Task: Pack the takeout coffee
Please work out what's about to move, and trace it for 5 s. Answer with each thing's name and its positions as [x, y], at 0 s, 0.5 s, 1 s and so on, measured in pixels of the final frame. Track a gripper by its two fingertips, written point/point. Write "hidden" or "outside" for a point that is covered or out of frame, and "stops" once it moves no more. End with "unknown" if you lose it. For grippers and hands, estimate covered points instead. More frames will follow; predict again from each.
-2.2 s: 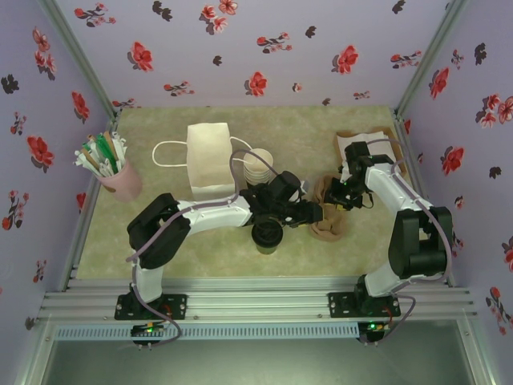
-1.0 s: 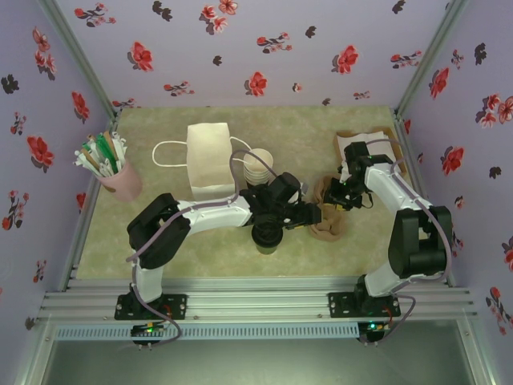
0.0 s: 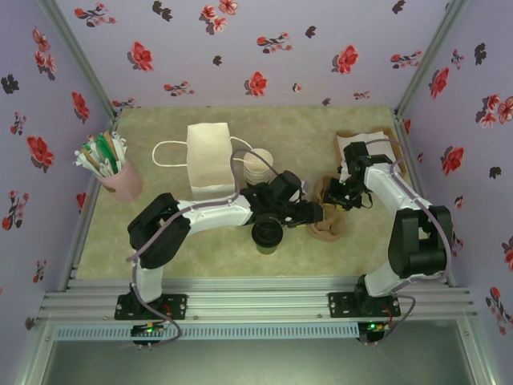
robot's left gripper: [310, 222]/[323, 219] [314, 224]/[326, 220] [314, 224]/[326, 221] [320, 222]/[330, 218] [322, 221]/[331, 217] [316, 225]/[326, 222] [314, 224]/[324, 222] [314, 214]/[326, 213] [309, 212]/[322, 211] stops

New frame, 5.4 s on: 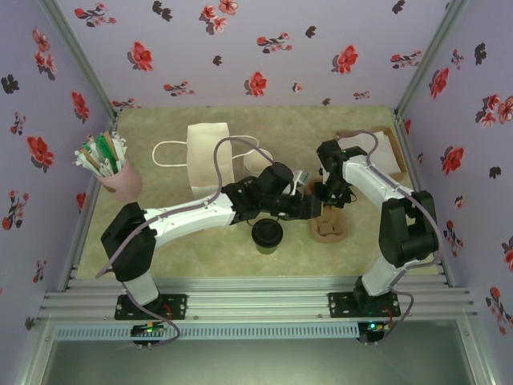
robot's left gripper: [309, 212]/[322, 211] [310, 212]/[321, 211] [308, 222]/[320, 221] [308, 224]/[320, 223] [311, 225]/[323, 222] [311, 224]/[323, 221] [312, 224]/[324, 219] [313, 223]/[323, 219] stops

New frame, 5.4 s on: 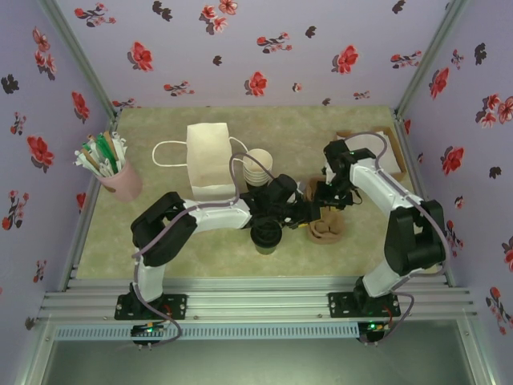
white paper bag with handles: [212, 175] [212, 175] [212, 175] [212, 175] [212, 175] [212, 175] [220, 174] [225, 175] stops
brown pulp cup carrier: [325, 206] [329, 200] [332, 186] [312, 166] [288, 145] [265, 126] [247, 120] [237, 117] [227, 128] [227, 136] [228, 145]
robot's left gripper: [312, 221]/[321, 217] [310, 216]/[324, 211] [298, 178]/[323, 180] [173, 140]/[204, 135] [132, 175]/[152, 160] [162, 204]/[171, 197] [202, 209]/[210, 204] [214, 216]/[226, 212] [137, 136]/[155, 127] [158, 141]/[169, 131] [180, 147]/[190, 139]
robot's right gripper: [319, 207]/[328, 209] [324, 201]/[333, 202] [326, 185]/[336, 187] [315, 167]/[324, 169] [294, 144]/[303, 145] [257, 128]/[267, 128] [239, 122]/[249, 122] [231, 121]/[241, 121] [220, 133]/[230, 132] [222, 139]/[231, 138] [223, 150]/[233, 149]

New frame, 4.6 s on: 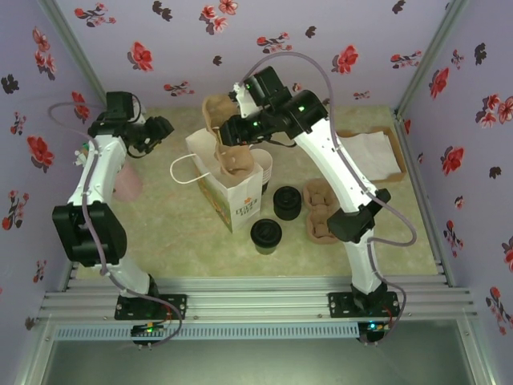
brown pulp cup carrier: [228, 136] [228, 147] [229, 157] [229, 161] [228, 167] [228, 169] [229, 178] [230, 185] [231, 188] stops
robot's left gripper: [160, 141]/[170, 131] [182, 148]/[192, 139] [190, 153]/[199, 145] [193, 152]/[203, 144] [194, 154]/[204, 147] [195, 155]/[204, 147] [195, 156]/[204, 148] [195, 157]/[204, 149] [195, 157]/[204, 149] [195, 157]/[204, 149] [178, 143]/[189, 133]
robot's right gripper: [222, 140]/[232, 139] [223, 152]/[233, 150] [224, 162]/[234, 160] [225, 168]/[235, 165] [224, 175]/[234, 172] [226, 176]/[235, 173] [227, 182]/[236, 178] [225, 188]/[235, 184] [227, 194]/[237, 189] [225, 195]/[239, 189] [217, 177]/[242, 168]

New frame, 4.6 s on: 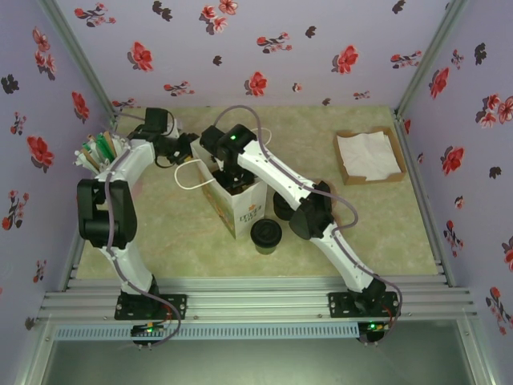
robot's left gripper: [193, 155]/[203, 147] [173, 141]/[186, 129] [141, 139]/[160, 122] [143, 178]/[165, 164] [175, 227]/[193, 217] [190, 234]/[209, 227] stops
robot's right gripper: [224, 195]/[240, 188] [216, 171]/[245, 162] [227, 161]/[259, 151] [261, 195]/[292, 185] [278, 214]/[306, 208] [259, 232]/[285, 220] [255, 238]/[279, 224] stops

